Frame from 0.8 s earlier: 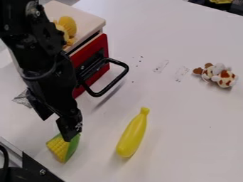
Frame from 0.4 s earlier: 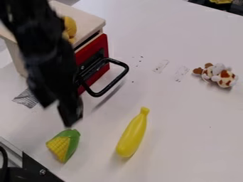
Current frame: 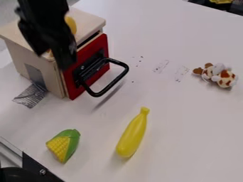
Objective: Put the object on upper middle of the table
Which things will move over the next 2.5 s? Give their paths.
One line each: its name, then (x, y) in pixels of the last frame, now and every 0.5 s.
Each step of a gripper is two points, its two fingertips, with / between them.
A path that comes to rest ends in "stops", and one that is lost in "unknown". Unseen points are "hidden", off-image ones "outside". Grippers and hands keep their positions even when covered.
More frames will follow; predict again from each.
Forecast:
yellow plush duck: (60, 34) (60, 34) (75, 29) (111, 18) (141, 29) (169, 46)
black robot gripper: (40, 53)/(65, 68) (40, 45)/(64, 57) (57, 35)/(77, 44) (100, 21)/(112, 29) (131, 32)/(143, 40) (160, 50)/(173, 56)

